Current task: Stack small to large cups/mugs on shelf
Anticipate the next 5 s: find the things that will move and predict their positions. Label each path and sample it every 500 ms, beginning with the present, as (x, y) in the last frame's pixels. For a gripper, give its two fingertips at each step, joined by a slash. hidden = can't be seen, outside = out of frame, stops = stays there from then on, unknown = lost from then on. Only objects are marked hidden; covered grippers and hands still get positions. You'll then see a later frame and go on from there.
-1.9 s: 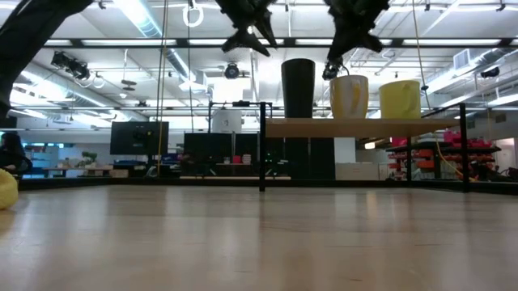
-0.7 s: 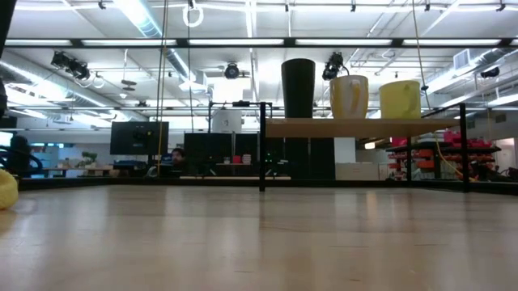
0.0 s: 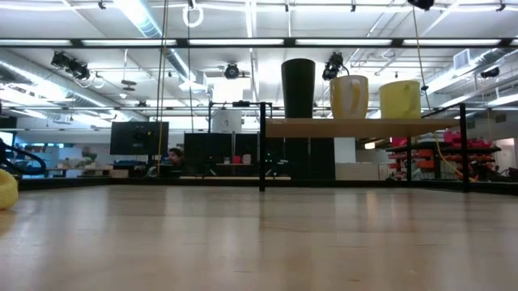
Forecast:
robot's left gripper: outside outside (164, 4)/outside (171, 11)/(172, 8) (177, 13)/(177, 12) (180, 20)/(180, 19) (167, 17)/(167, 15) (149, 24)/(149, 22) (140, 36)/(140, 36) (149, 68)/(149, 67) (150, 79)/(150, 79)
robot's right gripper: outside outside outside outside outside outside outside outside outside outside (384, 10)/(383, 13)

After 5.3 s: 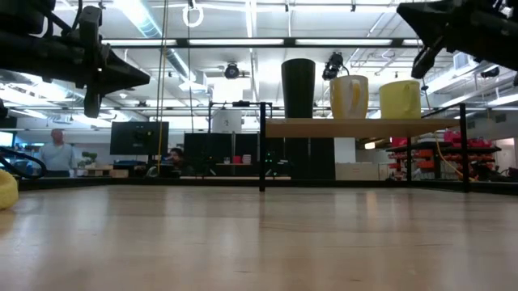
robot's left gripper: (150, 81)/(150, 79) (150, 81)/(150, 80) (150, 81)/(150, 79) (149, 81)/(150, 80) (146, 100)/(146, 99) (145, 100)/(146, 99) (145, 101)/(146, 99) (145, 100)/(145, 99) stops
robot's right gripper: (395, 8)/(394, 11) outside outside (402, 3)/(401, 5) (393, 73)/(392, 75) (394, 79)/(393, 81) stops

